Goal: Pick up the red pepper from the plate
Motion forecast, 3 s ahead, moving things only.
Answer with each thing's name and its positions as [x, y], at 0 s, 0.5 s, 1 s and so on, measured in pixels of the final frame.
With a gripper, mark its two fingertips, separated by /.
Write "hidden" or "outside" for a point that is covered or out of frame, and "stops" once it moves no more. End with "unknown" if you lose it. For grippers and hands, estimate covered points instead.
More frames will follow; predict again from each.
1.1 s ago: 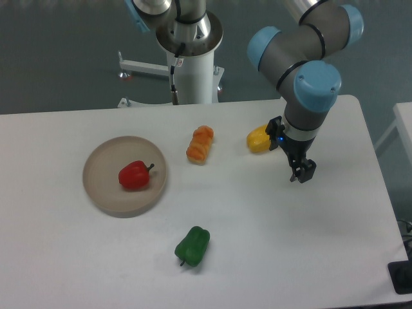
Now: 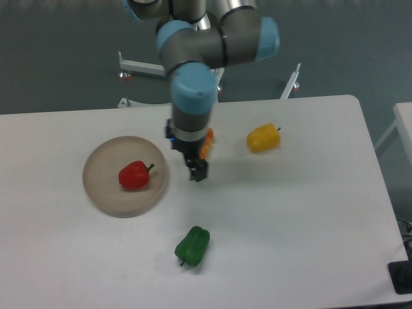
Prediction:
red pepper: [135, 175] [135, 175] [135, 175] [140, 175] [150, 175] [209, 167] [265, 160]
gripper: [190, 177]/[173, 148] [148, 176]/[134, 148] [143, 182]/[130, 154] [140, 188]/[128, 163] [139, 181]/[137, 176] [214, 169]/[209, 165] [277, 165]/[272, 160]

